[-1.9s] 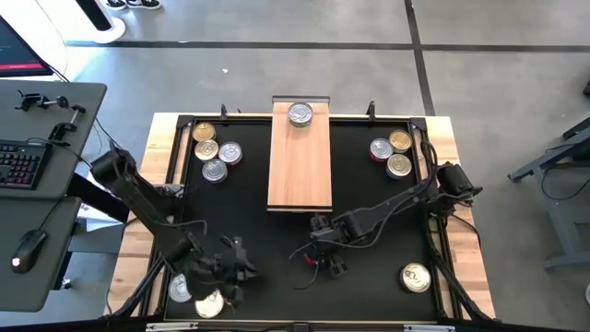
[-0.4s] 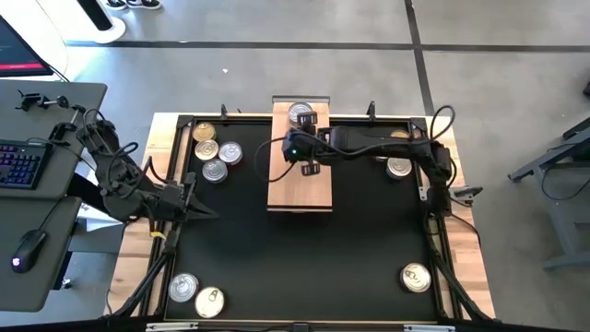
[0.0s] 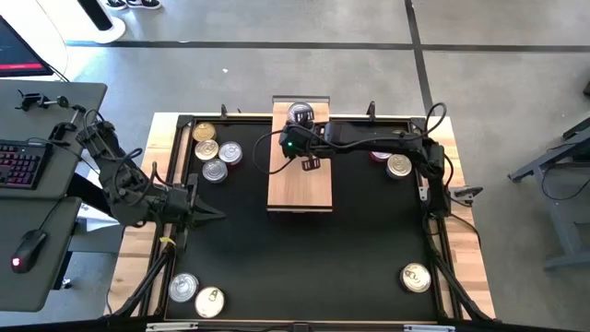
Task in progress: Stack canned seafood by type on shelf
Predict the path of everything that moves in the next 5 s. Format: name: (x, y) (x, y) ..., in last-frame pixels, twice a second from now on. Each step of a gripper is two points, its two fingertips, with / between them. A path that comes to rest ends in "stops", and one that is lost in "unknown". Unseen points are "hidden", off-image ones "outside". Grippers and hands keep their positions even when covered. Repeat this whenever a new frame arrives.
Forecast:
gold-lidded can: (415, 278) (415, 278) (415, 278) (415, 278) (415, 278) (415, 278) (415, 278) (415, 278) (415, 278) (387, 276) (335, 269)
left gripper: (226, 214)/(226, 217) (226, 215)/(226, 217) (227, 215)/(227, 218) (227, 215)/(227, 218) (227, 217)/(227, 220) (225, 220)/(225, 223) (230, 225)/(230, 228) (252, 244)/(252, 247) (275, 262)/(274, 265) (284, 268)/(283, 271) (282, 267)/(281, 270)
right gripper: (292, 128)/(295, 151) (293, 127)/(296, 150) (294, 125)/(296, 150) (294, 123)/(295, 152) (294, 128)/(293, 158) (305, 172)/(309, 202) (325, 219)/(335, 247) (357, 240)/(373, 265) (389, 261)/(411, 284) (375, 265)/(393, 288) (326, 258)/(339, 281)

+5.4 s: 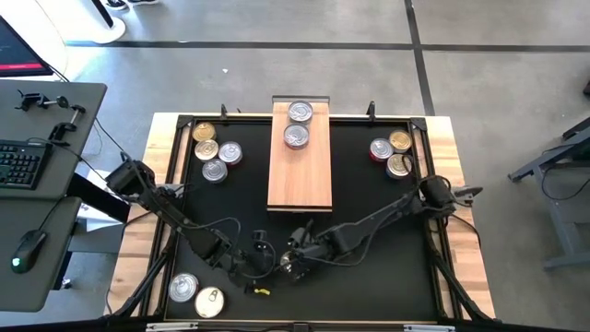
gold-lidded can: (293, 262) (293, 263) (295, 265) (294, 266) (292, 267) (296, 267) (304, 267) hidden hidden hidden (281, 228)
left gripper: (279, 266)/(278, 268) (282, 262)/(281, 266) (282, 267)/(281, 270) (286, 264)/(285, 268) (289, 262)/(289, 266) (288, 262)/(287, 266) (273, 268)/(272, 272) (250, 277)/(249, 279) (227, 284)/(225, 287) (232, 255)/(231, 258) (218, 240)/(217, 243)
right gripper: (287, 251)/(296, 275) (300, 251)/(308, 276) (296, 251)/(303, 279) (294, 253)/(301, 279) (291, 255)/(300, 279) (293, 255)/(302, 279) (300, 255)/(307, 279) (308, 255)/(313, 278) (314, 254)/(319, 277) (310, 255)/(312, 279) (282, 216)/(281, 240)

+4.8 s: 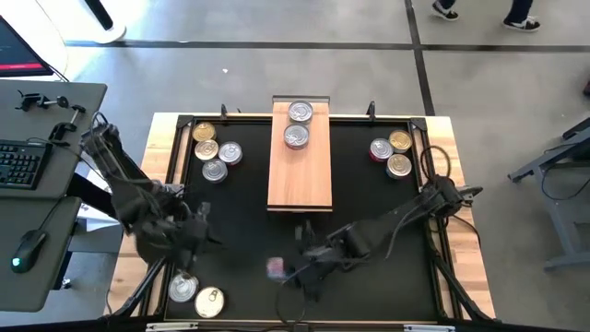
gold-lidded can: (277, 268) (287, 167) (291, 159) hidden hidden hidden hidden (297, 160) stops
left gripper: (224, 243)/(223, 246) (208, 235)/(207, 238) (219, 237)/(218, 240) (222, 237)/(221, 240) (222, 237)/(221, 240) (222, 237)/(221, 240) (232, 239)/(231, 241) (230, 248)/(228, 251) (232, 241)/(231, 244) (246, 214)/(245, 216) (257, 193)/(257, 196)
right gripper: (277, 256)/(278, 280) (288, 156)/(284, 179) (290, 148)/(290, 171) (294, 148)/(295, 172) (295, 148)/(295, 173) (293, 143)/(291, 174) (294, 172)/(287, 201) (307, 231)/(313, 259) (342, 215)/(350, 241) (370, 181)/(374, 208) (391, 155)/(392, 181)

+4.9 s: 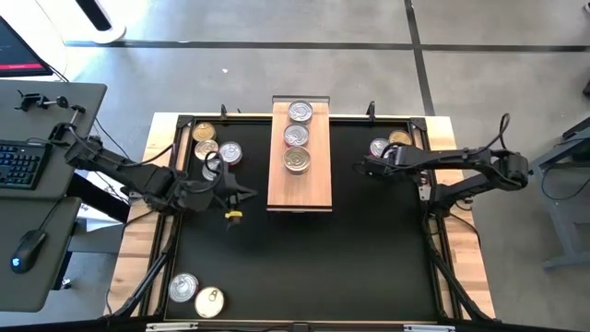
gold-lidded pink can: (398, 167) hidden hidden hidden hidden (302, 238) (301, 241) (301, 257) (301, 265) (302, 270) (301, 271)
left gripper: (257, 192)/(257, 195) (258, 198)/(258, 201) (258, 199)/(258, 202) (248, 226)/(248, 229) (258, 254)/(257, 257) (275, 268)/(274, 271) (271, 253)/(270, 257) (257, 253)/(256, 256) (272, 264)/(271, 267) (284, 269)/(283, 272) (289, 266)/(288, 269)
right gripper: (392, 154)/(393, 182) (389, 157)/(390, 181) (363, 191)/(367, 214) (356, 232)/(366, 253) (335, 254)/(347, 277) (317, 254)/(330, 280) (301, 235)/(310, 261) (297, 244)/(309, 270) (311, 254)/(321, 279) (316, 258)/(324, 284) (308, 258)/(315, 283)

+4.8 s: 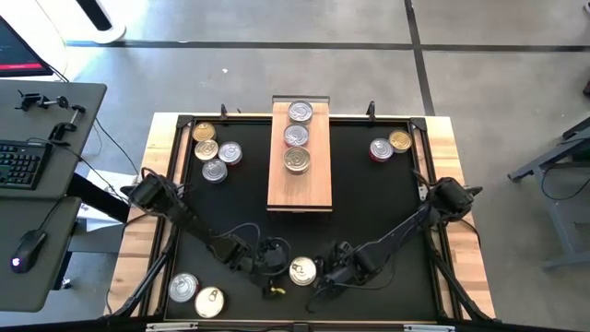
gold-lidded pink can: (302, 270) (300, 271) (300, 267) (305, 262) (318, 255) (319, 250) (321, 249) hidden hidden hidden hidden
left gripper: (289, 267)/(288, 270) (289, 265)/(289, 268) (291, 265)/(290, 268) (299, 260)/(298, 264) (286, 253)/(285, 256) (262, 246)/(261, 249) (250, 240)/(249, 244) (249, 242)/(248, 246) (247, 245)/(246, 249) (245, 248)/(244, 252) (242, 246)/(241, 250)
right gripper: (311, 257)/(318, 283) (305, 258)/(312, 283) (298, 255)/(306, 279) (301, 251)/(310, 274) (313, 243)/(322, 266) (314, 239)/(325, 262) (314, 238)/(325, 260) (312, 236)/(324, 258) (312, 237)/(324, 259) (312, 237)/(324, 259) (309, 231)/(321, 253)

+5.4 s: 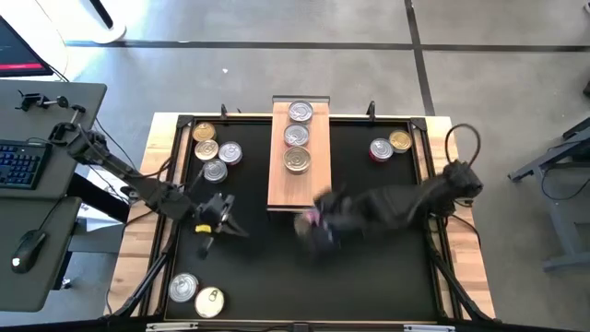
gold-lidded pink can: (307, 222) (300, 160) (336, 158) (300, 151) (297, 153) (296, 151) (294, 151) (295, 152) stops
left gripper: (249, 234)/(248, 237) (274, 206)/(274, 208) (279, 185)/(279, 188) (280, 172)/(280, 174) (288, 165)/(288, 167) (293, 158)/(293, 161) (290, 154)/(290, 157) stops
right gripper: (302, 212)/(314, 234) (295, 150)/(307, 171) (333, 148)/(338, 168) (298, 148)/(302, 155) (294, 151)/(297, 156) (296, 149)/(299, 155) (296, 150)/(299, 156) (296, 150)/(299, 157) (294, 149)/(298, 154) (296, 151)/(299, 156) (298, 154)/(301, 159)

